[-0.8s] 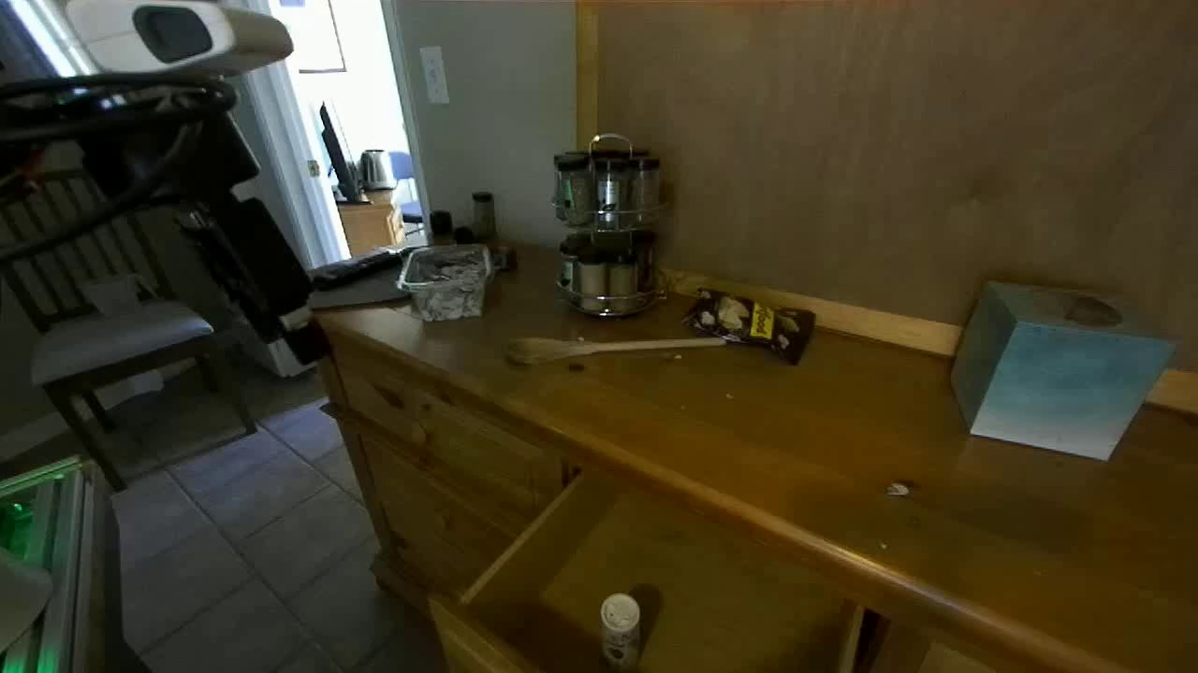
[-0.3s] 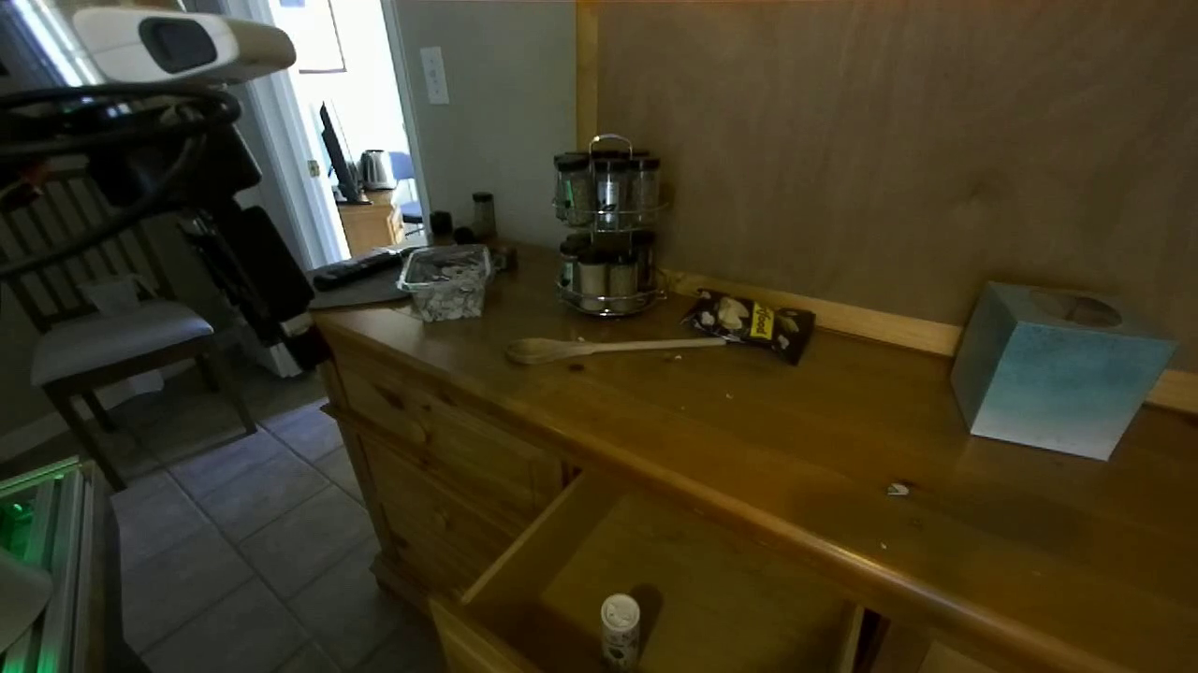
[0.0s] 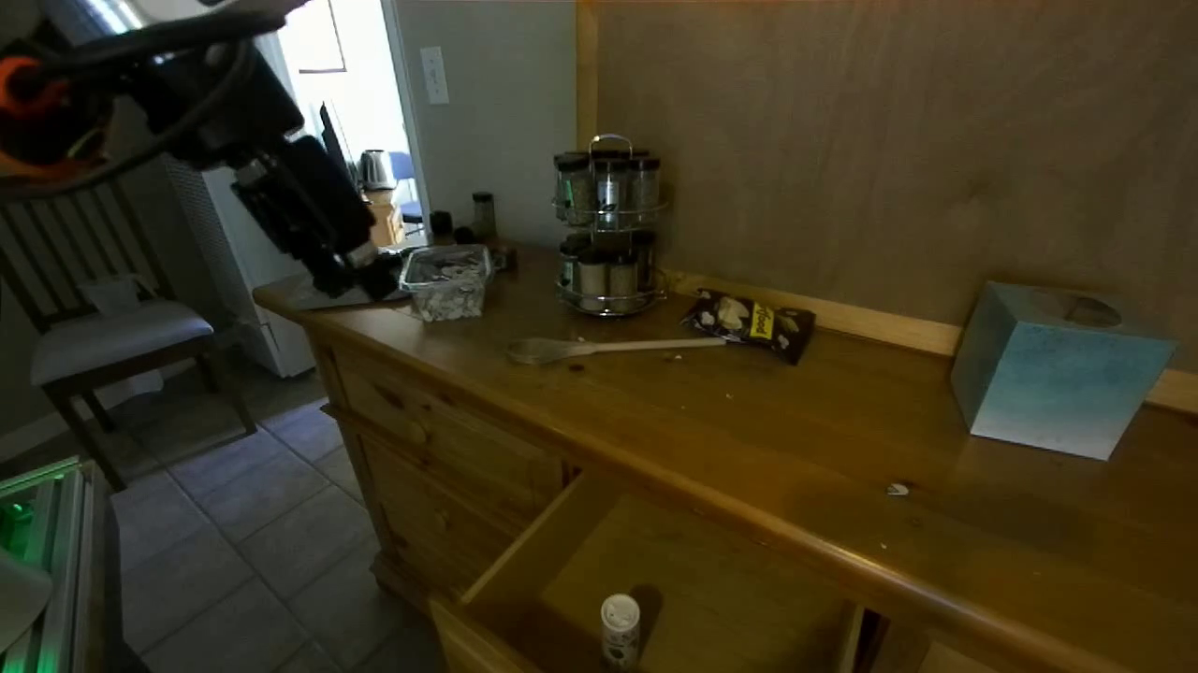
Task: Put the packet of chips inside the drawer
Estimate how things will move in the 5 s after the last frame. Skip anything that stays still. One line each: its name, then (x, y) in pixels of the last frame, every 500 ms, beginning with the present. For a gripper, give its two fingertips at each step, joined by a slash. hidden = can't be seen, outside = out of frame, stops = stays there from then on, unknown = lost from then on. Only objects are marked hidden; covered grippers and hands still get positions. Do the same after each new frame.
gripper: (386, 294)/(347, 293) (503, 206)/(449, 224) (599, 213)/(537, 224) (680, 244)/(612, 252) (718, 280)/(652, 279) (720, 279)/(654, 276) (717, 287)/(655, 285) (729, 296)/(673, 295) (716, 310)/(692, 309) (711, 304)/(710, 304) (731, 275)/(730, 275)

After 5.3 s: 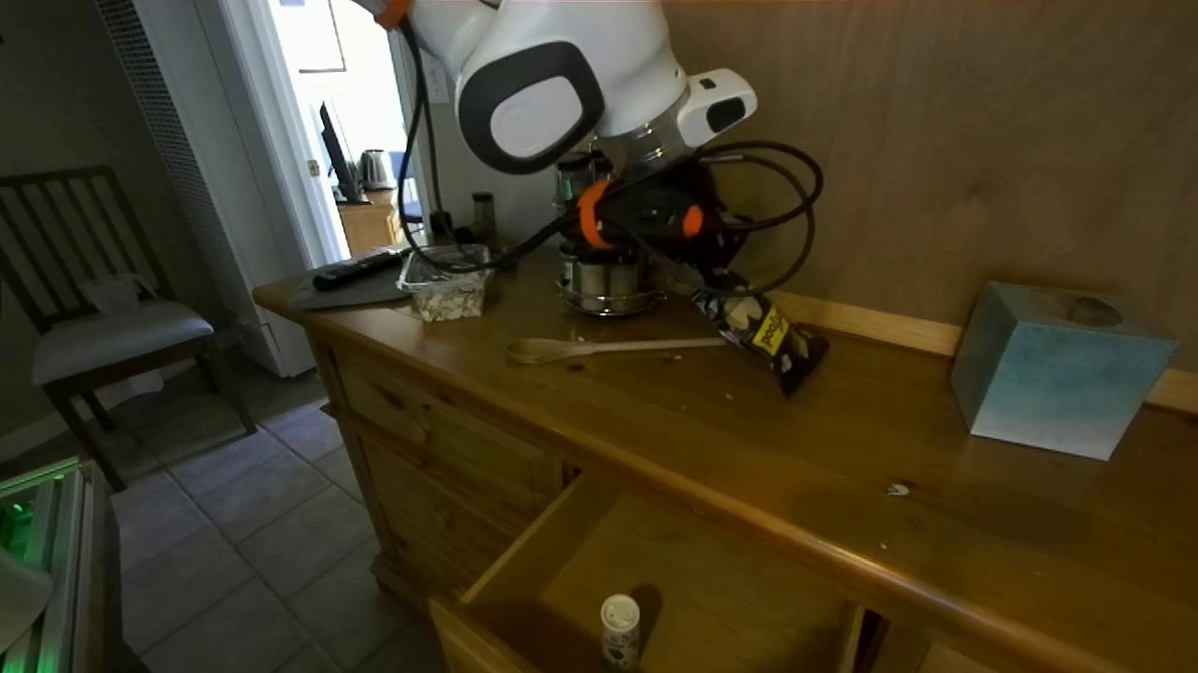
black Smartfood snack packet: (760, 331) (756, 438) (737, 522) (732, 579) (711, 641) (706, 648) (689, 667) stops
gripper: (717, 286)/(716, 286) (703, 367)/(703, 366) (674, 435)/(673, 434) (659, 514)/(658, 513) (661, 600)/(661, 600) (675, 590)/(675, 590) (680, 637)/(680, 636) (705, 647)/(704, 645) (739, 606)/(712, 567) (726, 568)/(656, 496) (647, 338)/(575, 300)

